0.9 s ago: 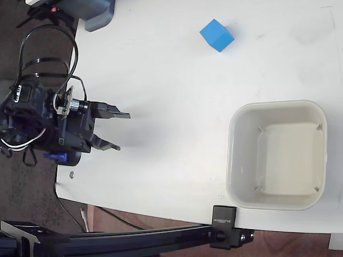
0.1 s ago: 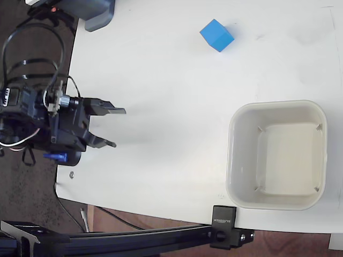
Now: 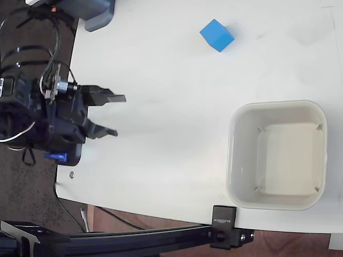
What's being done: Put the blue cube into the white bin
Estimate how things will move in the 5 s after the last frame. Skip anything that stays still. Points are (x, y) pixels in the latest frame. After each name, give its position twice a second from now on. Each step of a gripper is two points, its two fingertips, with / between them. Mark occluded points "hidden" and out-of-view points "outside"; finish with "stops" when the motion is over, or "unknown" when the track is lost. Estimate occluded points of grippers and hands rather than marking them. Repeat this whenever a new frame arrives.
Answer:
blue cube: (217, 35) (217, 35) (217, 35) (217, 35) (217, 35) (216, 38) (210, 50) (221, 86) (258, 147) (290, 159) (274, 151)
black robot gripper: (125, 99)/(117, 133) (180, 30)/(189, 57) (196, 15)/(209, 38) (203, 17)/(215, 41) (210, 20)/(221, 43) (215, 23)/(225, 47) (210, 34)/(218, 58) (222, 68)/(227, 98) (252, 127)/(250, 169) (236, 135)/(226, 185) (147, 119)/(136, 156)

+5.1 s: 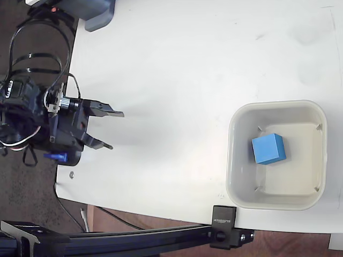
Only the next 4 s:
black robot gripper: (124, 115)/(113, 148) (129, 122)/(119, 154) (130, 119)/(121, 152) stops

